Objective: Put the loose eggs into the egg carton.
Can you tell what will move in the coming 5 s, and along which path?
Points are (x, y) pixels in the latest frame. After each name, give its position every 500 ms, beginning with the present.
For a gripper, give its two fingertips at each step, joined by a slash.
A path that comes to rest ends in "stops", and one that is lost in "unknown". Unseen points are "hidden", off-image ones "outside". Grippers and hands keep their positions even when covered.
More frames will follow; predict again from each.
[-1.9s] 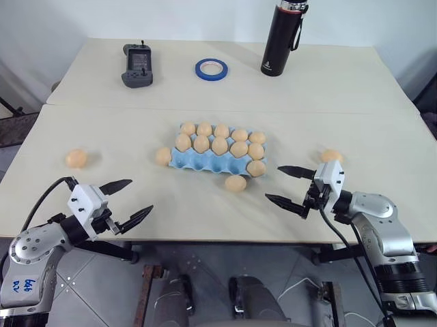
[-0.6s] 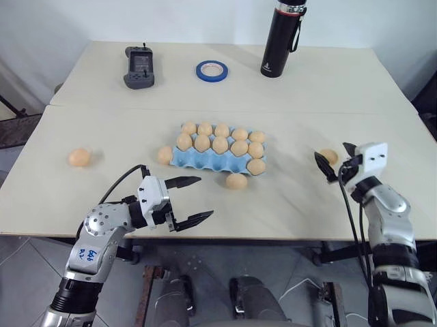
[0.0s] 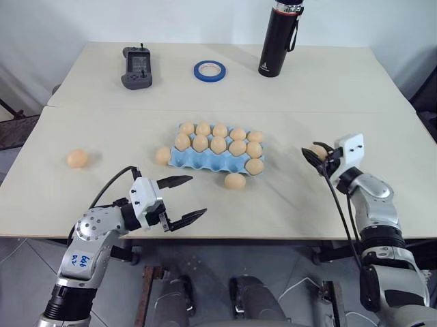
brown egg: (318, 153) (244, 147) (238, 164) (236, 164) (236, 164) (235, 164) (234, 164) (234, 164) (233, 164) (234, 164) (240, 164)
brown egg: (235, 181) (238, 182) (238, 183) (236, 182) (237, 182) (235, 186) (231, 191) (225, 160) (216, 160) (215, 161) (221, 161)
left gripper: (193, 177)/(207, 209) (172, 180)/(188, 208) (170, 181)/(187, 208) (177, 180)/(192, 208) (173, 182)/(187, 210) (166, 185)/(182, 213) (162, 184)/(179, 211) (164, 183)/(183, 209) (162, 181)/(181, 207) (144, 174)/(166, 195) (132, 155)/(159, 169)
right gripper: (313, 142)/(301, 148) (239, 136)/(229, 144) (241, 136)/(223, 157) (278, 164)/(262, 188) (272, 183)/(261, 210) (239, 180)/(228, 205) (223, 182)/(217, 198) (218, 151)/(210, 164) (226, 142)/(212, 168) (267, 169)/(257, 198) (273, 166)/(260, 193)

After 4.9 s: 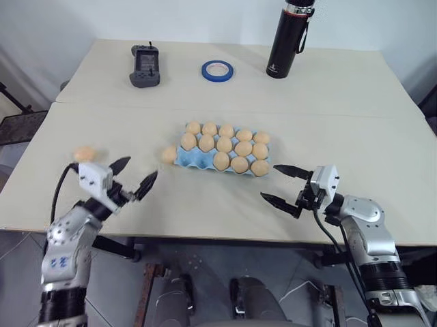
brown egg: (169, 155) (169, 152) (168, 150) (166, 148) (182, 151) (200, 156) (204, 158) stops
left gripper: (130, 157)/(158, 171) (140, 150)/(166, 162) (149, 143)/(174, 152) (155, 140)/(174, 146) (177, 143)/(190, 152) (196, 144)/(209, 159) (178, 148)/(197, 167) (127, 164)/(153, 178) (77, 166)/(109, 171) (69, 152)/(99, 151) (72, 149)/(96, 147)
right gripper: (273, 166)/(260, 193) (273, 166)/(259, 193) (272, 166)/(257, 192) (271, 164)/(255, 191) (268, 163)/(253, 190) (271, 165)/(256, 192) (272, 167)/(257, 194) (268, 167)/(255, 194) (262, 166)/(251, 196) (251, 162)/(241, 192) (247, 158)/(235, 189)

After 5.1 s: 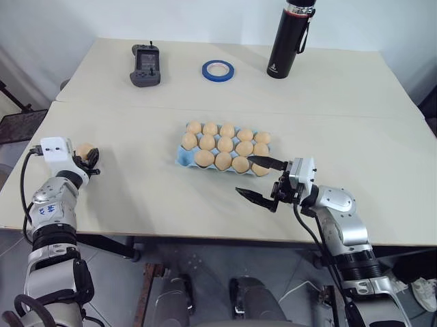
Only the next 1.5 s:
brown egg: (85, 152) (156, 157) (182, 156) (183, 156)
left gripper: (74, 149)/(96, 149) (158, 149)/(169, 160) (180, 145)/(192, 167) (149, 156)/(166, 179)
right gripper: (247, 157)/(235, 188) (248, 157)/(235, 186) (251, 162)/(237, 191) (253, 168)/(239, 197)

